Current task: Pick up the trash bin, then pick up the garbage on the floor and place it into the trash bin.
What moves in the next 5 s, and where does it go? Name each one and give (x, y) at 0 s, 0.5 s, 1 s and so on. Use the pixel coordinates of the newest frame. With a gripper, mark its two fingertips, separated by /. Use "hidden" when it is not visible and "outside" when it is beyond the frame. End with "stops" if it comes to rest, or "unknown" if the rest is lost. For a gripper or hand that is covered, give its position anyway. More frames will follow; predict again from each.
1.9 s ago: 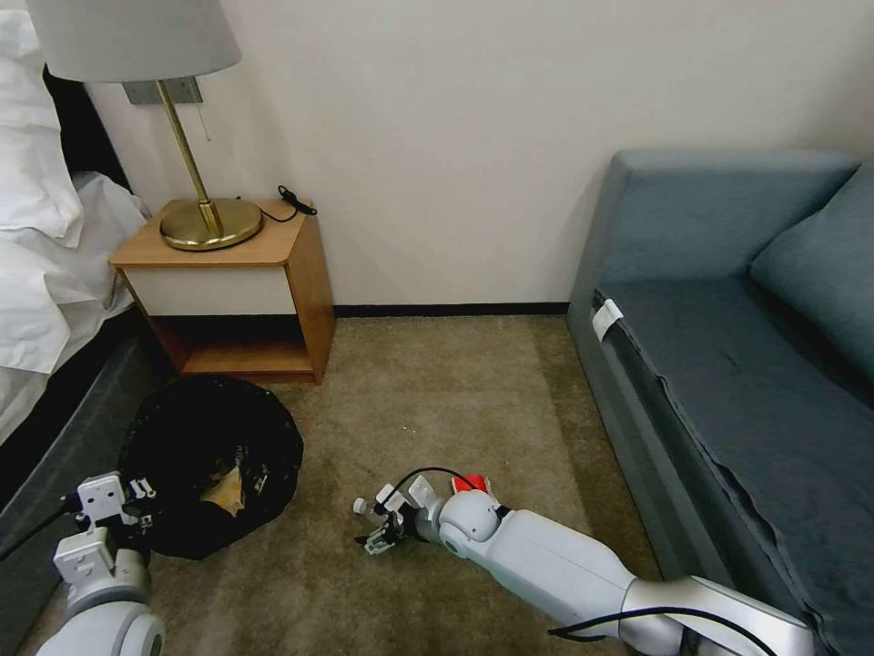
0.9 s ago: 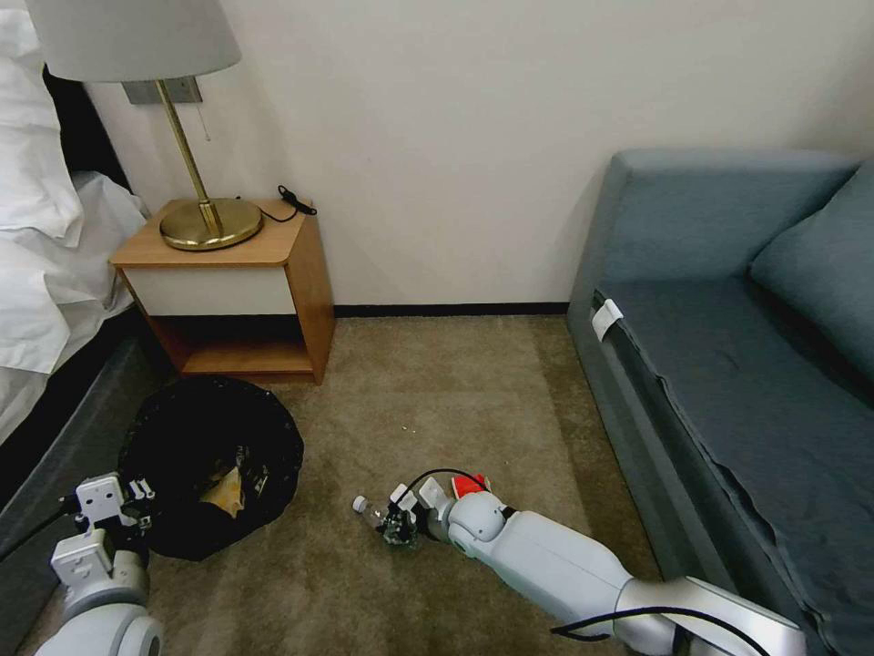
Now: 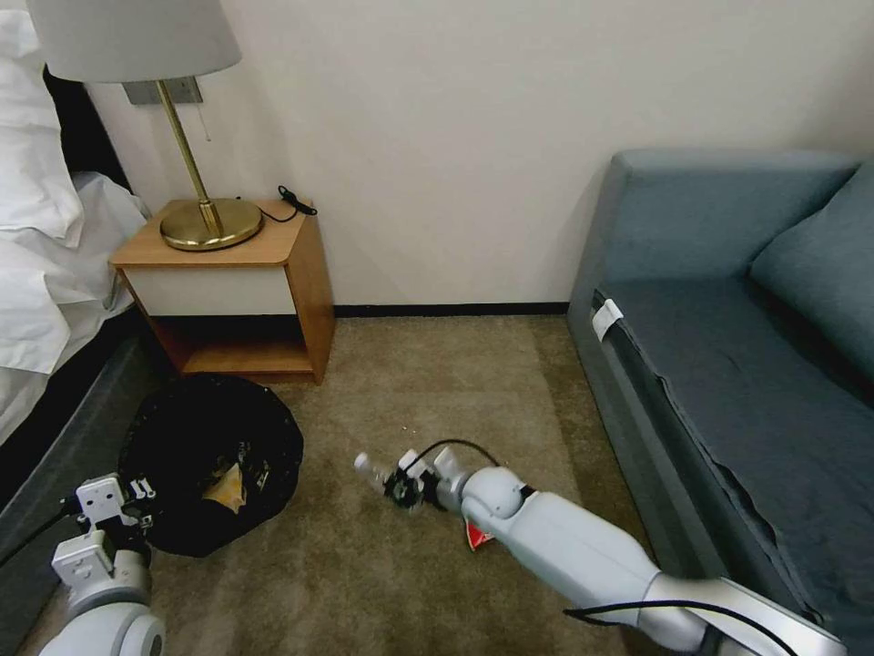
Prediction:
trash bin with black liner: (212, 465) (225, 457) (236, 447) (243, 441) (244, 440) (242, 443) (239, 442) (246, 447) stops
clear plastic bottle with white cap: (391, 485) (434, 395) (350, 373) (278, 381) (275, 409) (272, 451) (272, 452) (278, 456) stops
robot's left gripper: (131, 465)/(132, 465) (145, 458)/(147, 458) (166, 447)/(168, 446) (165, 438)/(166, 437) (172, 439)/(174, 439) (169, 441)/(171, 441) (161, 440)/(163, 439) (174, 445)/(175, 444) (176, 450)/(178, 449) (181, 450)/(182, 450) (174, 448)/(176, 448)
robot's right gripper: (393, 477)/(388, 483) (446, 392)/(440, 396) (348, 338)/(341, 343) (273, 388)/(265, 393) (287, 406)/(268, 419) (307, 403)/(265, 433) (418, 413)/(381, 441) (490, 433)/(455, 458) (507, 471)/(471, 494) (515, 494)/(479, 517) (501, 506)/(482, 518)

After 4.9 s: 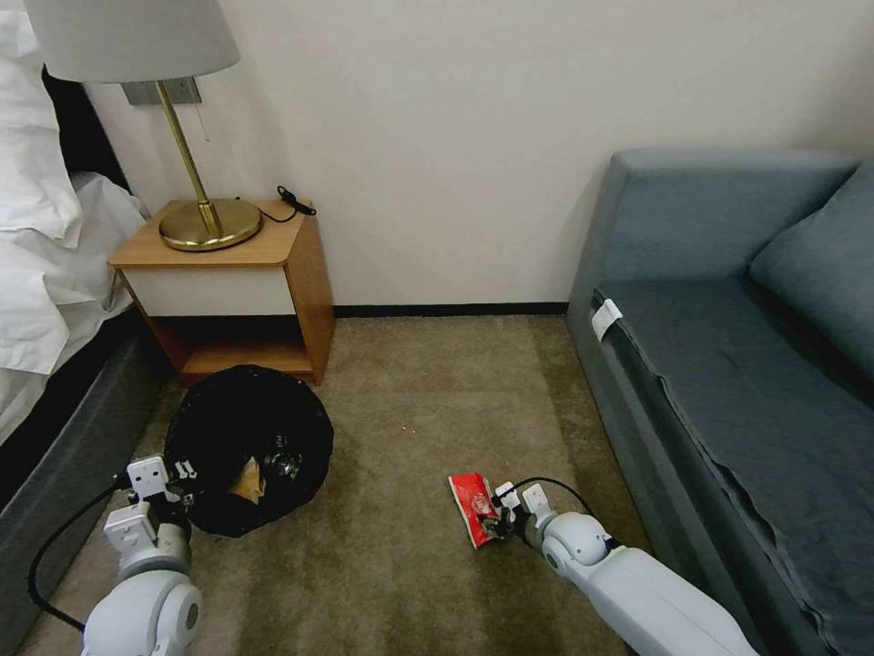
trash bin with black liner: (249, 451) (246, 451) (246, 458) (249, 460) (253, 459) (251, 457) (246, 454) (245, 451) (232, 471) (229, 493) (217, 490)
red snack bag: (475, 508) (474, 502) (469, 441) (412, 411) (320, 401) (283, 426) (283, 463) (285, 457) (264, 470) (253, 478) (241, 478)
robot's left gripper: (175, 449)/(177, 448) (174, 448)/(176, 447) (173, 457)/(174, 457) (176, 457)/(177, 457) (185, 456)/(186, 455) (178, 458)/(180, 457) (174, 455)/(175, 454) (180, 458)/(182, 457) (168, 499)/(169, 498) (169, 523)/(175, 517) (122, 545)/(164, 513)
robot's right gripper: (503, 504)/(481, 518) (494, 508)/(491, 510) (483, 449)/(483, 449) (465, 368)/(465, 368) (331, 375)/(331, 375) (296, 432)/(296, 433) (310, 434)/(292, 447) (346, 387)/(304, 409) (432, 349)/(390, 360) (444, 377)/(402, 387) (454, 382)/(412, 392)

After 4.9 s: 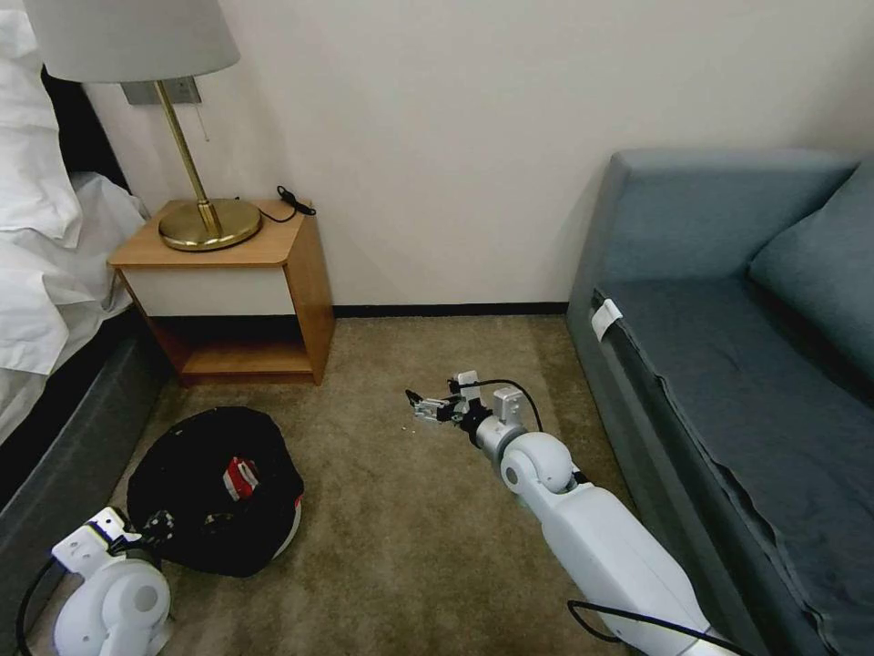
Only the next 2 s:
robot's left gripper: (131, 542)/(163, 516) (72, 533)/(143, 488) (98, 456)/(174, 436) (215, 418)/(279, 423) (254, 410)/(314, 418)
robot's right gripper: (450, 383)/(408, 393) (456, 384)/(414, 393) (474, 380)/(433, 386) (500, 389)/(458, 390) (517, 391)/(478, 385)

